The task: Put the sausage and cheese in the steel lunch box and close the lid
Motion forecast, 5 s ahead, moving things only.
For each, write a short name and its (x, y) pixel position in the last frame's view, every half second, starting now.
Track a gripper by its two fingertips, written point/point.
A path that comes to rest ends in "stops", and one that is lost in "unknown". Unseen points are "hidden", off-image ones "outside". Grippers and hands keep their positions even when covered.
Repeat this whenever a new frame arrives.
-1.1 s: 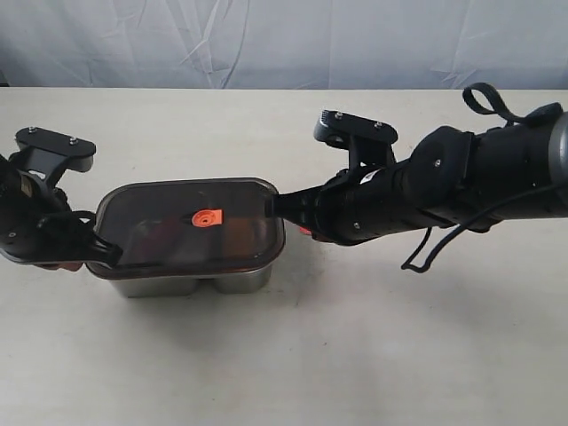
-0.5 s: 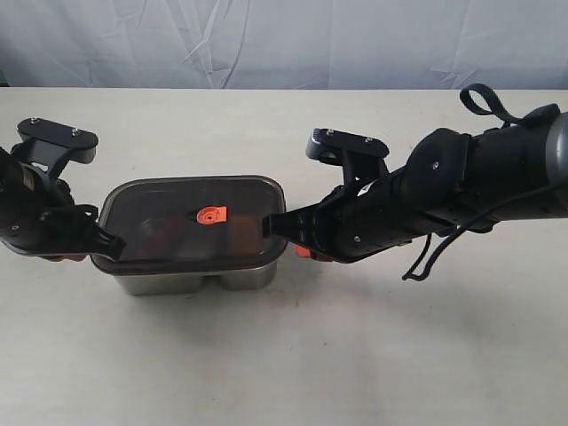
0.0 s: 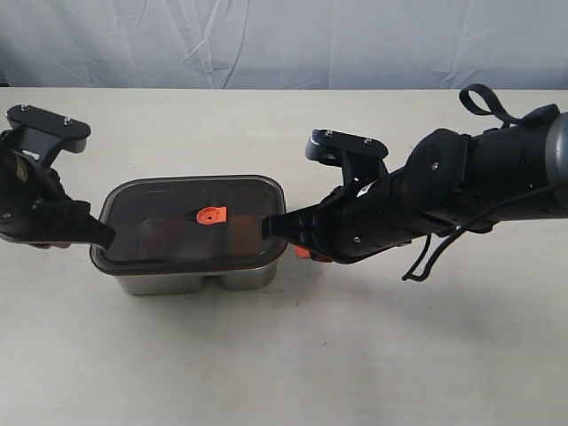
robot's left gripper: (69, 238)/(69, 238) (117, 198)/(118, 198) (125, 223)/(126, 223) (136, 229)/(137, 229) (144, 226)/(145, 226) (102, 110)/(103, 110) outside outside stops
robot's right gripper: (302, 249)/(302, 249) (288, 204)/(289, 204) (258, 234)/(259, 234) (258, 233)/(258, 233) (258, 235)/(258, 235) (320, 101)/(320, 101) (443, 174)/(443, 174) (451, 254)/(451, 254) outside outside outside

